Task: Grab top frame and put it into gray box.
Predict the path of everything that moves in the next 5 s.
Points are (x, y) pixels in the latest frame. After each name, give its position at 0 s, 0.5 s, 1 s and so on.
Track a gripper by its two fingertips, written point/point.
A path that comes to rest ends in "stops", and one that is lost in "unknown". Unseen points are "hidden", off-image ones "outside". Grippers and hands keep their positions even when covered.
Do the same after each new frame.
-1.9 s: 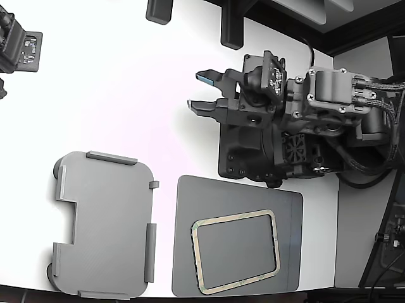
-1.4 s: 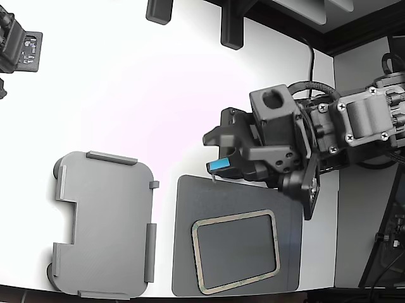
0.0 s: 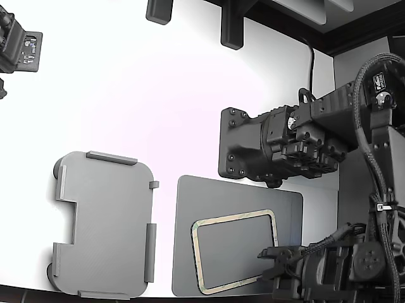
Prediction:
tape-lined rectangular frame: (236, 251) (236, 251) (236, 251) (236, 251) (236, 251) (236, 251) (236, 251) (236, 251) (238, 250) (253, 257) (245, 263)
black robot gripper: (258, 256)/(258, 279) (259, 266)/(259, 288) (258, 270)/(259, 290) (257, 269)/(259, 288) (258, 269)/(259, 288) (256, 268)/(258, 287) (254, 269)/(256, 285) (254, 271)/(255, 284) (254, 275)/(255, 283) (266, 290)/(266, 296) (232, 289)/(235, 295)

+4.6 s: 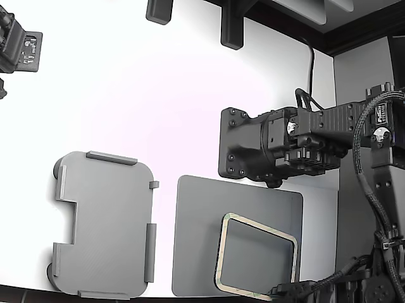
tape-lined rectangular frame: (257, 259) (242, 264) (211, 273) (151, 275) (108, 235) (115, 235) (113, 231) (110, 226) stops
black robot gripper: (268, 294)/(269, 299) (223, 288)/(226, 293) (184, 251)/(186, 257) (155, 211)/(152, 222) (144, 208)/(142, 211) (149, 213)/(147, 217) (147, 210)/(145, 213) (145, 206)/(143, 210) (143, 205)/(141, 209) stops

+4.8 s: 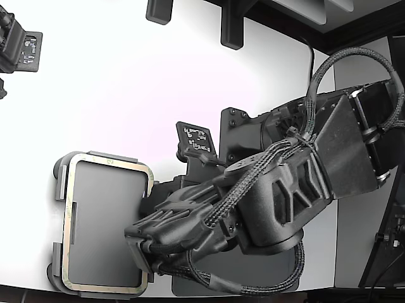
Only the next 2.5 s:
black robot gripper: (142, 204)/(140, 208) (142, 205)/(140, 208) (142, 203)/(139, 209) (133, 189)/(128, 198) (136, 131)/(125, 145) (158, 73)/(144, 95)

